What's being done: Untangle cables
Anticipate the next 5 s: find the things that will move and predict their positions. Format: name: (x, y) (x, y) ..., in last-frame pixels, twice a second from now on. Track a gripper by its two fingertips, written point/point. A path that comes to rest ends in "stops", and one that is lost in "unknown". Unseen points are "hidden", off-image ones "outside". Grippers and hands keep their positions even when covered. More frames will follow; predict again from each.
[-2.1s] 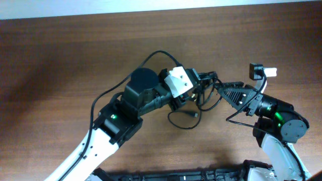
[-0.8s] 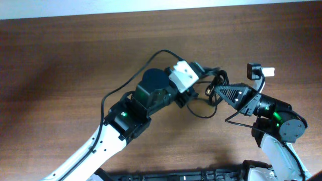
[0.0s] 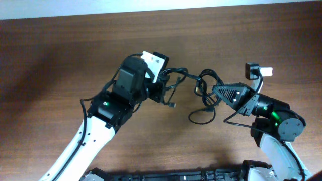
tangled black cables: (195, 89) (179, 76) (182, 74) (195, 86) (198, 86) (191, 80) (184, 75) (183, 77) (184, 82) (185, 87) (186, 84)
robot's left gripper: (165, 76)/(166, 77) (155, 64)/(157, 65) (169, 58)/(171, 60) (188, 71)/(188, 73) (192, 70)/(193, 72) (184, 56)/(185, 58) (174, 56)/(175, 58) (185, 72)/(185, 74) (195, 74)/(196, 76) (186, 55)/(187, 57) (189, 60)/(190, 62)
robot's right gripper: (214, 88)/(214, 88) (215, 87)/(214, 84) (214, 84)/(211, 84) (215, 80)/(213, 80) (213, 88)/(210, 87) (216, 74)/(217, 81) (221, 76)/(230, 84) (219, 78)/(234, 67) (202, 98)/(211, 80) (190, 114)/(193, 97) (190, 116)/(192, 96)

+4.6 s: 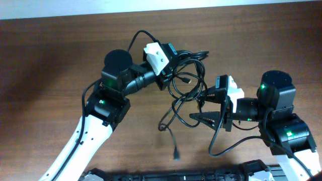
tangled black cables: (185, 88) (186, 83) (188, 79) (188, 77) (188, 76) (190, 77) (191, 78) (197, 84) (197, 80) (186, 72) (181, 67)
robot's left gripper: (185, 54)/(186, 56) (189, 62)/(190, 64) (181, 60)/(182, 62) (182, 61)/(182, 63) (178, 55)/(179, 57) (184, 60)/(185, 62) (186, 63)/(187, 65) (193, 68)/(194, 70) (193, 65)/(194, 67) (180, 55)/(181, 57) (171, 47)/(172, 50)
robot's right gripper: (190, 115)/(192, 97) (190, 113)/(194, 92) (204, 96)/(218, 80) (215, 74)/(239, 61) (210, 75)/(235, 65) (210, 73)/(234, 67) (207, 77)/(230, 71) (201, 78)/(222, 68) (200, 81)/(221, 76) (205, 83)/(228, 80) (205, 87)/(229, 85)

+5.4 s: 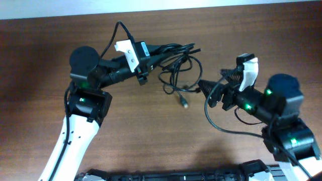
tangled black cables: (180, 67) (185, 74) (188, 73) (194, 73) (193, 72) (187, 73) (181, 73) (176, 74) (172, 75) (161, 82) (160, 97)
robot's left gripper: (171, 49)/(172, 52) (178, 53)/(179, 55) (193, 61)/(194, 63) (192, 57)/(193, 59) (185, 51)/(186, 54) (164, 47)/(166, 49) (145, 44)/(147, 46) (134, 41)/(136, 42) (133, 40)/(135, 42) (127, 42)/(129, 43) (145, 66)/(146, 68)
robot's right gripper: (199, 81)/(219, 71) (197, 76)/(213, 64) (199, 70)/(211, 66) (192, 69)/(206, 73) (198, 73)/(216, 79) (206, 75)/(227, 83) (209, 77)/(231, 85) (211, 79)/(234, 84) (207, 85)/(232, 84) (198, 77)/(220, 66) (189, 93)/(204, 63)

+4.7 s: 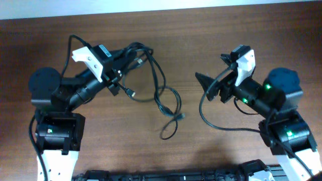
tangled black cables: (154, 86) (163, 105) (178, 109) (180, 103) (183, 97) (186, 91) (192, 84) (196, 79) (193, 80) (182, 80) (172, 70)
robot's left gripper: (134, 50)/(135, 52) (161, 75)/(162, 77) (183, 80)/(183, 82) (178, 58)/(185, 92) (159, 51)/(175, 75) (179, 53)/(195, 72) (187, 55)/(200, 60) (183, 57)/(197, 57) (195, 62)/(206, 60) (194, 53)/(196, 52) (159, 39)/(159, 39)
robot's right gripper: (197, 74)/(219, 56) (188, 97)/(201, 63) (191, 91)/(194, 80) (193, 86)/(193, 85) (204, 67)/(204, 67) (207, 62)/(207, 62) (207, 62)/(207, 62) (223, 52)/(223, 52) (212, 56)/(213, 56) (205, 62)/(205, 62) (207, 67)/(207, 67)

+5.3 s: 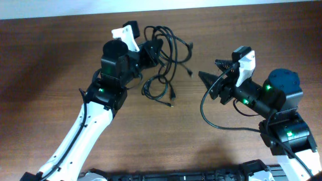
tangled black cables: (166, 64) (179, 78) (181, 85) (178, 80) (174, 72) (179, 75) (186, 81) (191, 82) (186, 83) (183, 84) (192, 84)
robot's left gripper: (163, 41)/(163, 41) (192, 54)/(192, 54) (179, 56)/(179, 56) (173, 57)/(173, 57) (164, 44)/(164, 44) (194, 56)/(194, 56) (186, 50)/(186, 50) (189, 52)/(189, 52) (157, 39)/(160, 40) (105, 40)/(139, 41) (142, 60)/(170, 72)
robot's right gripper: (199, 73)/(215, 61) (199, 74)/(206, 66) (201, 71)/(201, 71) (214, 67)/(214, 67) (212, 66)/(233, 63) (194, 85)/(207, 69) (195, 86)/(203, 74) (193, 83)/(201, 72) (196, 76)/(196, 76) (197, 76)/(197, 75) (207, 64)/(207, 64)

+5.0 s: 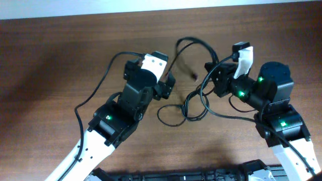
tangled black cables: (192, 84) (206, 64) (213, 59) (220, 53) (223, 49) (219, 53) (209, 62) (207, 76) (214, 90) (207, 88) (191, 80)
robot's left gripper: (142, 60)/(170, 72) (156, 72)/(183, 82) (173, 89)/(193, 79) (181, 88)/(195, 70) (192, 81)/(202, 66) (196, 69)/(196, 69) (186, 56)/(186, 56) (190, 60)/(190, 60) (203, 74)/(203, 74) (198, 67)/(198, 67) (167, 56)/(167, 56)
robot's right gripper: (207, 64)/(207, 64) (218, 47)/(218, 47) (235, 33)/(235, 33) (238, 27)/(238, 27) (234, 28)/(234, 28) (230, 33)/(231, 33) (221, 63)/(232, 68) (212, 76)/(226, 69) (212, 74)/(213, 73) (211, 74)/(211, 74) (222, 69)/(224, 68)

